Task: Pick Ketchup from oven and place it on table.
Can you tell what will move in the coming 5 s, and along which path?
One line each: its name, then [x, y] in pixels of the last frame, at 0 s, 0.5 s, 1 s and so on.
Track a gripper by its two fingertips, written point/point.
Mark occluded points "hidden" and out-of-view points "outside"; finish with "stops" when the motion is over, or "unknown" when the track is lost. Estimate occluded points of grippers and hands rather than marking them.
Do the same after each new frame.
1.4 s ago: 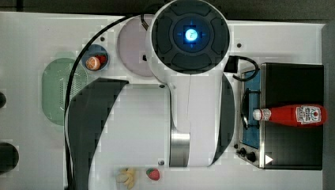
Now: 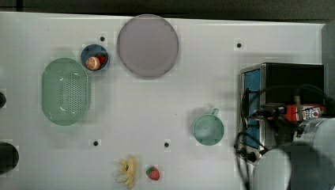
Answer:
red ketchup bottle: [292, 115] [292, 115] [292, 115] [291, 115] [292, 117] [293, 111] [275, 96] hidden hidden hidden hidden
gripper: [270, 152]/[261, 118] [303, 135]/[301, 104] [303, 134]/[305, 107] [303, 133]/[306, 107] [299, 131]/[301, 110] [303, 122]/[304, 101] [309, 104]/[304, 79] [240, 80]/[225, 54] [161, 98]/[145, 81] [161, 113]/[149, 100] [181, 124]/[172, 110]

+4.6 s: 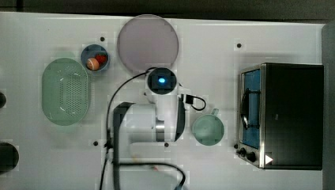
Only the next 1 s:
gripper: [167, 114]/[158, 101] [183, 127]/[172, 110] [178, 110]/[164, 90]

